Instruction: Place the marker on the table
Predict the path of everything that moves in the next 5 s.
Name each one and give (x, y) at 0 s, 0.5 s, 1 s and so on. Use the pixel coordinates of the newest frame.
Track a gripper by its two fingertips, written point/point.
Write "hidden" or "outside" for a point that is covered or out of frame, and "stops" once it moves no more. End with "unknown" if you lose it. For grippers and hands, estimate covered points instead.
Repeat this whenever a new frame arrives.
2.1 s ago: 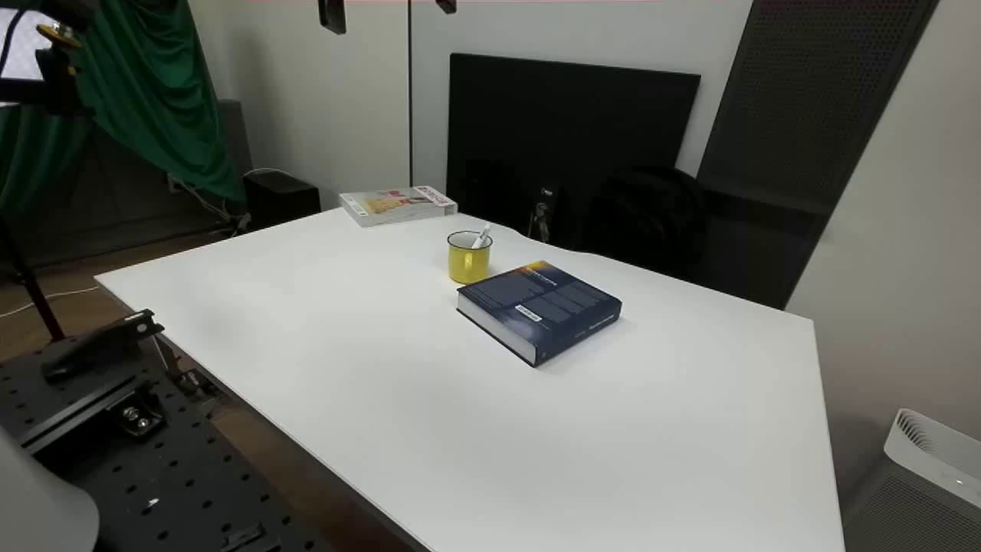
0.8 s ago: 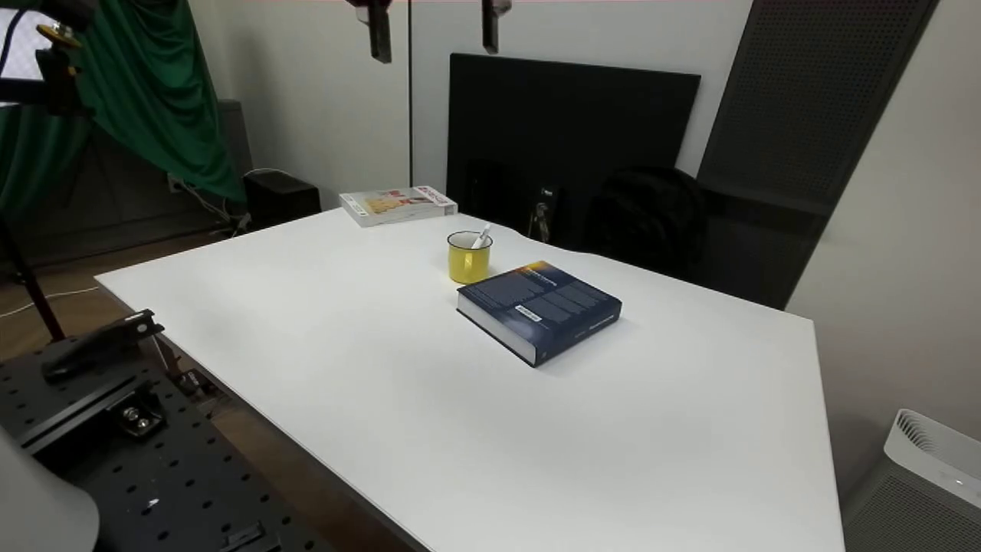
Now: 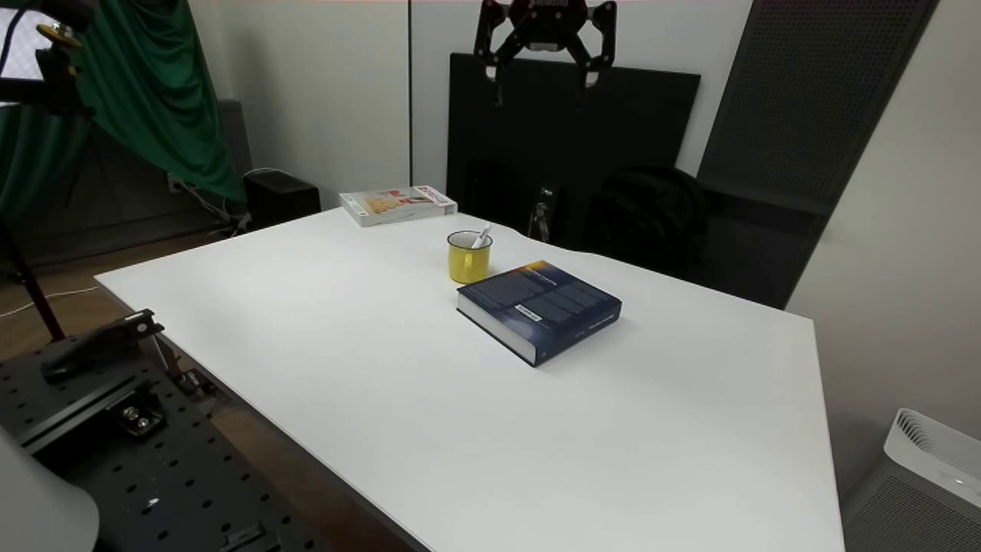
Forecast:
gripper: (578, 108)/(504, 104) (567, 113)/(505, 102) (553, 122)/(496, 106) (554, 121)/(497, 105) (570, 156)/(515, 138) (566, 188)/(516, 169) (547, 202)/(501, 186) (528, 212)/(485, 201) (525, 217)/(483, 206) (522, 223)/(480, 211) (504, 251)/(464, 238)

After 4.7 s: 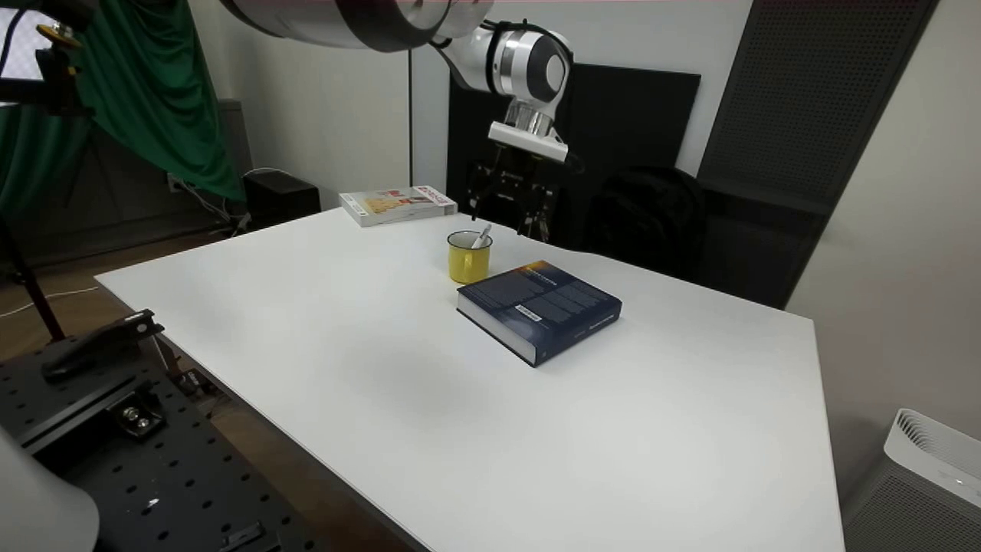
white marker with blue cap: (474, 248) (474, 248) (474, 248) (474, 248) (474, 248) (474, 249) (481, 250) (486, 251) (485, 246) (497, 228) (497, 215)
gripper: (518, 234)/(477, 221) (501, 251)/(461, 239) (508, 236)/(470, 231) (511, 236)/(472, 232) (513, 236)/(474, 233) (515, 233)/(476, 232) (505, 237)/(484, 237) (499, 235)/(488, 235) (493, 232)/(484, 231) (501, 211)/(492, 211) (512, 197)/(503, 197)

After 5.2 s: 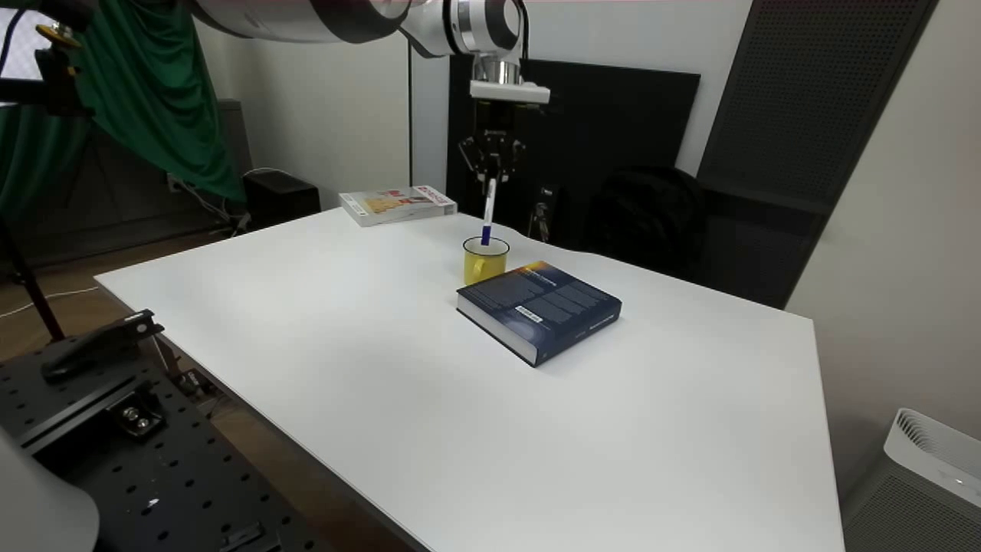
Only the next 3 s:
white marker with blue cap: (489, 212) (439, 218) (418, 244) (405, 274) (391, 305) stops
gripper: (498, 194)/(489, 194) (445, 196)/(436, 195) (408, 239)/(400, 237) (390, 277)/(382, 276) (395, 285)/(376, 281) (419, 237)/(385, 234) (423, 213)/(385, 209)

